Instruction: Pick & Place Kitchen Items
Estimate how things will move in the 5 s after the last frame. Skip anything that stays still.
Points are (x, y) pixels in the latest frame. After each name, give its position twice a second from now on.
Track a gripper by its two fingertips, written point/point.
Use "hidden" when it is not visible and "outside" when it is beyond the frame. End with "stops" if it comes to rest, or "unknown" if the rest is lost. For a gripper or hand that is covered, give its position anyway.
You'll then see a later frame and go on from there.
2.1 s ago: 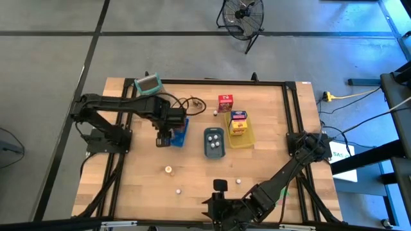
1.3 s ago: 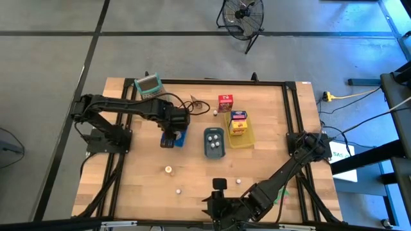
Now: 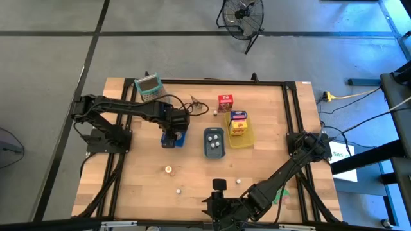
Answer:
robot's left gripper: (176, 130)/(175, 137) (178, 131)/(177, 138) (178, 131)/(178, 138) (179, 131)/(178, 139) (179, 131)/(178, 139) (179, 131)/(178, 139) (179, 130)/(178, 140) (180, 127)/(179, 138) (169, 132)/(168, 145) (162, 136)/(162, 149) (163, 138)/(163, 151)

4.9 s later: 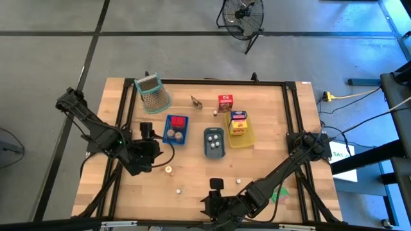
robot's right gripper: (201, 210)/(201, 202) (201, 213)/(201, 197) (201, 215)/(201, 199) (205, 203)/(207, 188) (225, 183)/(233, 172) (232, 180)/(242, 171) (231, 181)/(241, 174) (233, 183)/(242, 176) stops

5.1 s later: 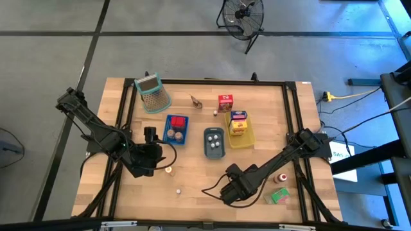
robot's left gripper: (166, 144)/(166, 157) (166, 144)/(166, 157) (166, 144)/(166, 157) (166, 144)/(166, 157) (167, 145)/(167, 158) (171, 160)/(169, 173) (173, 168)/(170, 182) (172, 166)/(170, 180) (172, 168)/(169, 182) (171, 170)/(168, 184) (170, 171)/(166, 185)
robot's right gripper: (235, 185)/(244, 178) (233, 184)/(241, 178) (235, 185)/(241, 179) (236, 184)/(240, 180) (236, 182)/(238, 179) (232, 179)/(234, 176) (219, 161)/(221, 158) (218, 154)/(220, 151) stops

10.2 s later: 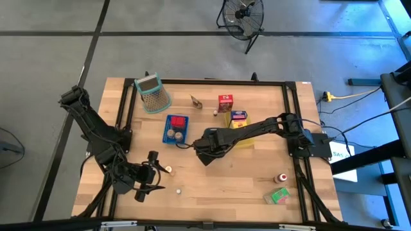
robot's right gripper: (213, 153)/(219, 148) (212, 153)/(218, 148) (207, 158)/(212, 153) (207, 183)/(210, 175) (222, 190)/(226, 182) (209, 189)/(213, 181) (200, 185)/(205, 176) (209, 189)/(215, 174) (240, 202)/(243, 184) (259, 211)/(254, 191) (268, 211)/(261, 191)

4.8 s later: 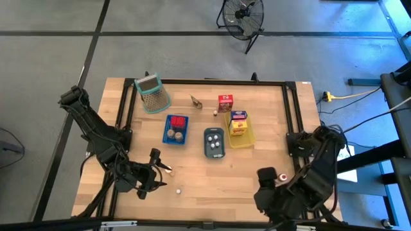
robot's left gripper: (171, 170)/(167, 184) (172, 170)/(167, 183) (175, 164)/(171, 178) (175, 164)/(172, 178) (175, 163)/(172, 177) (178, 157)/(177, 170) stops
robot's right gripper: (265, 214)/(258, 193) (281, 199)/(278, 181) (284, 199)/(280, 182) (280, 203)/(277, 185) (281, 206)/(276, 189) (283, 208)/(277, 191) (283, 205)/(277, 188) (280, 204)/(275, 189) (277, 202)/(273, 190) (274, 202)/(271, 195) (269, 203)/(267, 196)

